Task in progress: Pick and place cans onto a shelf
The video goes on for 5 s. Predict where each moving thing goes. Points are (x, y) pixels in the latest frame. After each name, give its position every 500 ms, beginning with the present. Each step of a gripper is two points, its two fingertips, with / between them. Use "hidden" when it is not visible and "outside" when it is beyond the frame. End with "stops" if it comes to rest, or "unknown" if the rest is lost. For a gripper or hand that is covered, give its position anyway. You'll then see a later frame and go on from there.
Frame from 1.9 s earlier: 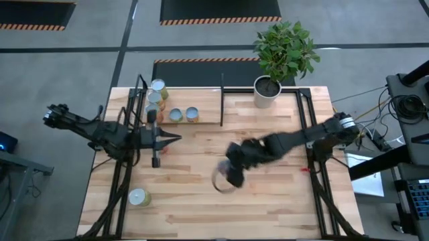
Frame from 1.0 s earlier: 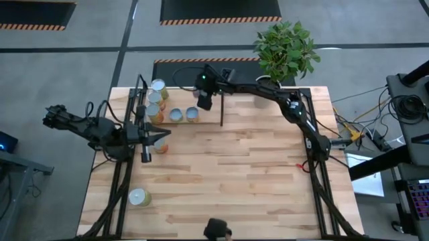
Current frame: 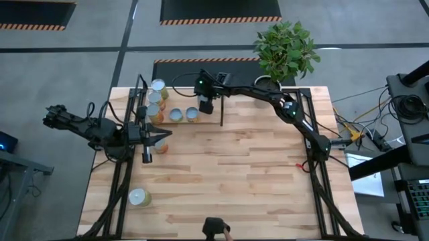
robot's left gripper: (172, 132)/(172, 132) (176, 135)/(176, 135) (188, 135)/(188, 135) (204, 113)/(204, 113) (204, 98)/(204, 98) (203, 98)/(203, 98) (195, 95)/(195, 95) (200, 96)/(200, 96) (200, 98)/(200, 98) (195, 98)/(195, 98) (194, 99)/(194, 99)
robot's right gripper: (201, 102)/(205, 90) (204, 120)/(205, 106) (215, 151)/(215, 135) (231, 150)/(231, 134) (238, 148)/(239, 131) stops

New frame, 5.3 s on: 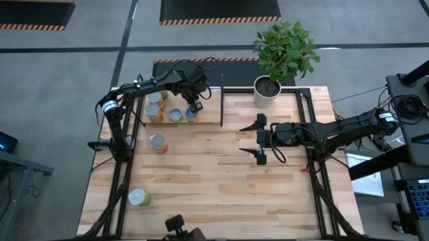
robot's left gripper: (195, 98)/(195, 98) (192, 100)/(192, 100) (193, 96)/(193, 96) (191, 95)/(191, 95) (191, 99)/(191, 99) (191, 101)/(191, 101) (190, 99)/(190, 99) (194, 124)/(194, 124) (193, 124)/(193, 124) (191, 119)/(191, 119) (200, 122)/(200, 122)

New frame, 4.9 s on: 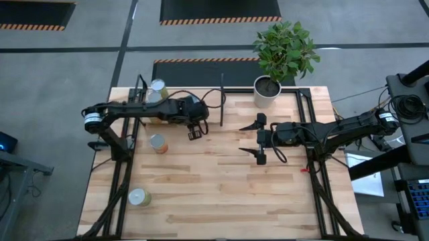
robot's left gripper: (197, 120)/(197, 120) (188, 140)/(188, 140) (159, 141)/(159, 141) (149, 138)/(158, 142) (149, 136)/(164, 143) (150, 136)/(164, 143) (153, 138)/(165, 144) (167, 132)/(179, 137) (189, 118)/(201, 126) (195, 110)/(207, 118) (198, 108)/(211, 114)

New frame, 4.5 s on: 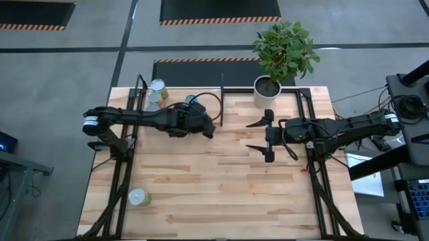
robot's left gripper: (195, 110)/(207, 118) (198, 108)/(211, 114) (201, 109)/(213, 115) (203, 105)/(216, 112) (206, 113)/(213, 126) (207, 126)/(207, 130) (211, 115)/(211, 115) (206, 111)/(206, 111) (210, 102)/(210, 102) (212, 103)/(212, 103) (208, 99)/(208, 99)

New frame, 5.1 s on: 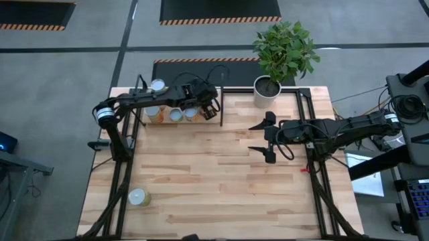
orange-labelled can: (206, 110) (206, 109) (206, 108) (207, 108) (207, 108) (209, 108) (209, 108) (209, 106) (209, 104) stops
robot's left gripper: (210, 98)/(210, 98) (206, 107)/(206, 107) (193, 107)/(193, 107) (196, 102)/(196, 102) (197, 102)/(197, 102) (198, 105)/(198, 105) (202, 110)/(202, 110) (214, 101)/(214, 101) (212, 98)/(212, 98) (210, 94)/(210, 94) (208, 100)/(208, 100)

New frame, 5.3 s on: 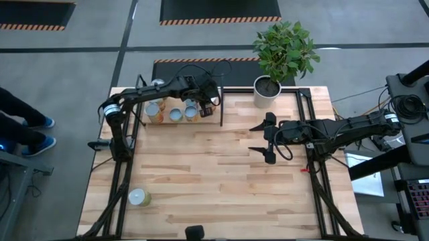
robot's left gripper: (210, 99)/(210, 99) (212, 95)/(212, 95) (207, 114)/(207, 114) (187, 135)/(187, 135) (151, 178)/(151, 178) (138, 191)/(143, 194) (128, 195)/(142, 202) (127, 191)/(142, 198) (130, 192)/(145, 198) (132, 193)/(146, 200) (138, 194)/(151, 200)

